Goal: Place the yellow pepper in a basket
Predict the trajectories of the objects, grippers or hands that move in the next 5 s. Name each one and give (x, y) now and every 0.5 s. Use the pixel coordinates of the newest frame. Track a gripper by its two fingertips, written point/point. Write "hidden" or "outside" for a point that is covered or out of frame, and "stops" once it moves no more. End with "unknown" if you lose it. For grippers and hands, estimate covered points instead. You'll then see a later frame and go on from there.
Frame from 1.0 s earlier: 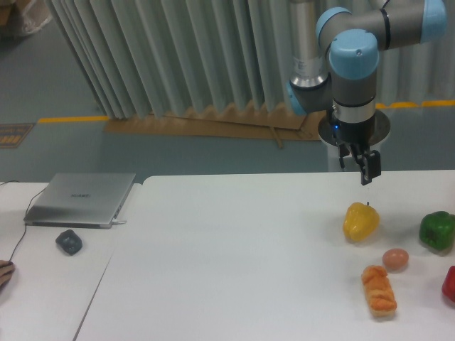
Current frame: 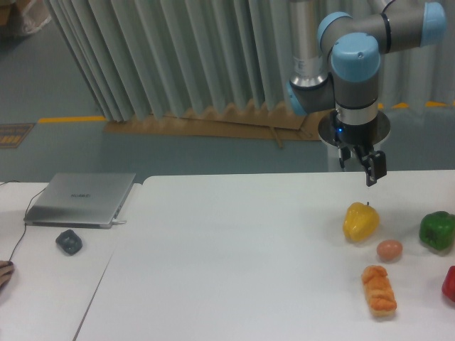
brown egg: (390, 250) (392, 256) (396, 261) (394, 257) stops
gripper: (372, 184)/(348, 162) (374, 184)/(348, 163) (401, 182)/(366, 165) (429, 196)/(385, 195) (395, 221)/(356, 218) (379, 233)/(347, 221) (373, 236)/(344, 221) (376, 225)/(347, 212) (376, 226)/(346, 213) (379, 229)/(350, 217) (374, 227)/(362, 222)

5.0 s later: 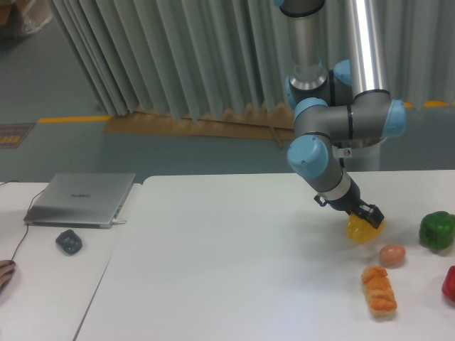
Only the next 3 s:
yellow pepper: (365, 224) (390, 209) hidden hidden hidden hidden hidden
gripper: (374, 227)/(362, 222) (404, 208)/(390, 202) outside outside outside outside outside/(449, 188)

